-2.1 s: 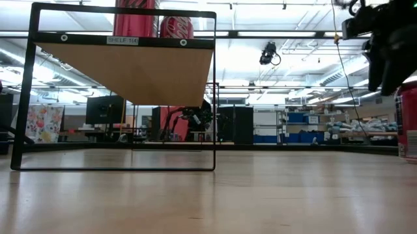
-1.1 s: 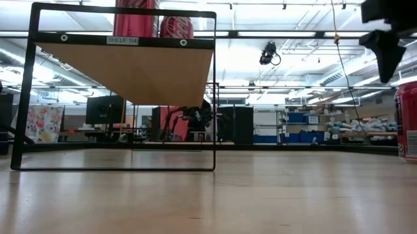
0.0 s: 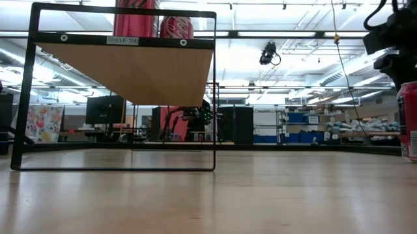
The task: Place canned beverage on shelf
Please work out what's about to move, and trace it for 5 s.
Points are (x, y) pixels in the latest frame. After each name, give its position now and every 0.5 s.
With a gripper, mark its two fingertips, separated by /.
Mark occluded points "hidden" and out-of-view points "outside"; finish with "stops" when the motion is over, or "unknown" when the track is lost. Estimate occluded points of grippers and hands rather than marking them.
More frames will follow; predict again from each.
red Coca-Cola can: (416, 122) (397, 121) (381, 121) (378, 122) (375, 123) (372, 123) (370, 122) (363, 123) (362, 123) (357, 123) (353, 123)
robot's right gripper: outside/(411, 106) (385, 105)/(395, 110) (371, 93)/(365, 102) (373, 85)/(345, 93) (396, 83)/(343, 90) (409, 109)/(356, 112) (385, 116)/(362, 119) (360, 111)/(350, 119) (383, 105)/(337, 111) (375, 107)/(337, 111) (355, 102)/(343, 112)

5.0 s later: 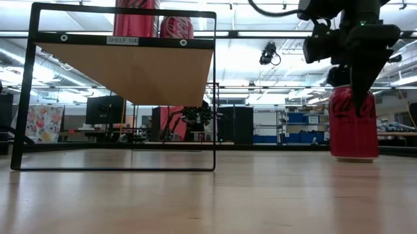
red Coca-Cola can: (353, 123) (352, 123) (353, 122) (356, 121) (356, 122) (362, 121) (365, 118) (356, 118) (352, 118) (336, 109) (320, 100)
robot's right gripper: (355, 102)/(343, 112) (375, 107)/(325, 108) (360, 106)/(333, 110) (360, 101)/(340, 112) (386, 107)/(340, 112) (413, 94)/(366, 111) outside/(397, 93) outside/(374, 102) (366, 80)/(336, 94) (353, 110)/(327, 112) (350, 113)/(318, 114)

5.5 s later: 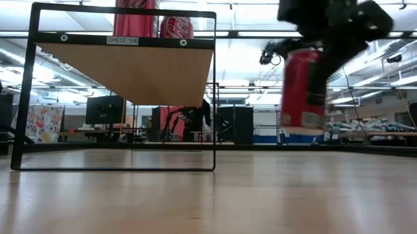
red Coca-Cola can: (304, 92) (278, 101) (281, 121) (278, 122) (264, 123) (264, 123) (264, 123) (263, 123) (269, 122) stops
robot's right gripper: (315, 87)/(287, 90) (289, 93)/(261, 96) (294, 116)/(263, 116) (299, 115)/(268, 113) (296, 118)/(274, 105) (290, 103)/(276, 104) (261, 96)/(262, 106) (261, 98)/(260, 103) (279, 99)/(258, 105) (282, 102)/(259, 108) (288, 129)/(268, 123)

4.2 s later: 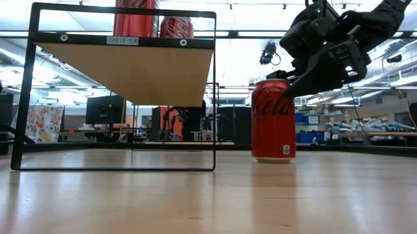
red Coca-Cola can: (273, 121) (270, 122) (268, 122) (266, 113) (254, 69) (242, 25) (199, 15) (190, 14) stops
robot's left gripper: outside outside outside outside outside outside outside outside outside outside (165, 3)/outside
robot's right gripper: (284, 97)/(259, 103) (279, 107)/(257, 108) (290, 129)/(271, 125) (263, 119)/(253, 123) (260, 118)/(252, 122) (238, 24)/(231, 41) (193, 8)/(187, 29) (184, 18)/(177, 36) (182, 12)/(175, 31) outside/(190, 20) (193, 15)/(184, 32)

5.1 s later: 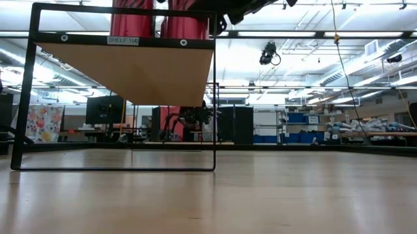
red Coca-Cola can: (188, 14) (188, 14) (188, 14) (188, 14) (188, 14) (188, 14) (177, 14) stops
red Coca-Cola can: (134, 11) (119, 10) stops
robot's left gripper: (163, 3)/outside (154, 5)/outside outside outside outside outside outside outside outside (106, 17)/(100, 7) (102, 44)/(94, 35)
robot's right gripper: (191, 13)/(183, 30) (191, 5)/(181, 25) outside/(176, 13) outside (223, 12)/(210, 26) (241, 2)/(217, 26) (221, 11)/(200, 34) outside/(240, 9) outside/(276, 16) (304, 2)/(289, 20) outside/(308, 17)

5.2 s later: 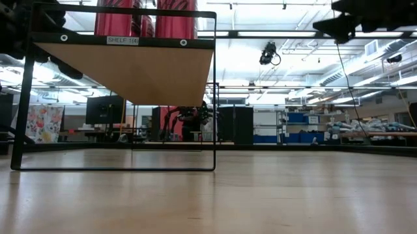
robot's left gripper: (99, 51)/(91, 43) (97, 51)/(87, 44) (96, 59)/(87, 53) (96, 62)/(86, 57) stops
robot's right gripper: (330, 7)/(312, 25) (335, 16)/(317, 37) (338, 21)/(321, 41) (323, 48)/(316, 64) (317, 61)/(319, 65) stops

